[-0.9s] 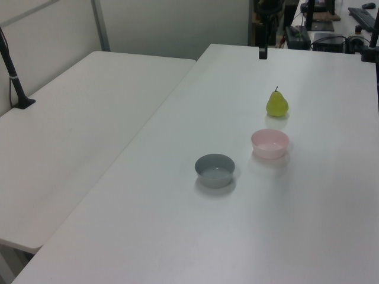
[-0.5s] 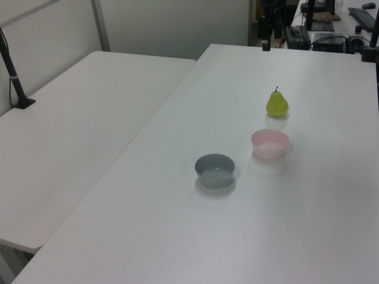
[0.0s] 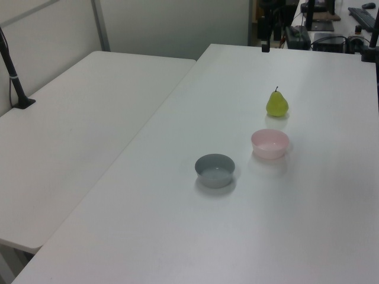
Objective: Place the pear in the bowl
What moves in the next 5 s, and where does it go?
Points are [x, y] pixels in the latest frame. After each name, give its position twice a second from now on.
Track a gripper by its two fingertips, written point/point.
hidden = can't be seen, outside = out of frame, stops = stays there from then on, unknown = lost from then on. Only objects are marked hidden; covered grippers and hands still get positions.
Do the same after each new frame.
green pear: [277, 105] [277, 105] [277, 105] [277, 105] [277, 105] [277, 105] [277, 105] [277, 105] [277, 104] [277, 89] [276, 74]
gripper: [277, 41]/[266, 52] [277, 43]/[267, 54] [277, 46]/[267, 57] [276, 50]/[268, 61] [280, 54]/[275, 65] [280, 80]/[276, 93] [281, 92]/[278, 105] [282, 98]/[281, 111] [282, 101]/[281, 110] [281, 90]/[280, 99] [283, 68]/[281, 77]

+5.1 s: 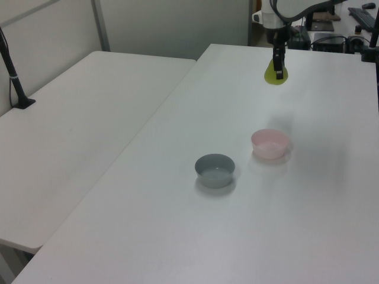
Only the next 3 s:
green pear: [276, 72] [272, 90] [275, 116] [272, 133] [273, 140] stops
gripper: [282, 70]/[280, 78] [277, 87]/[278, 97] [279, 112]/[281, 123] [275, 129]/[278, 140] [275, 124]/[277, 140] [269, 88]/[266, 103] [289, 50]/[279, 63]

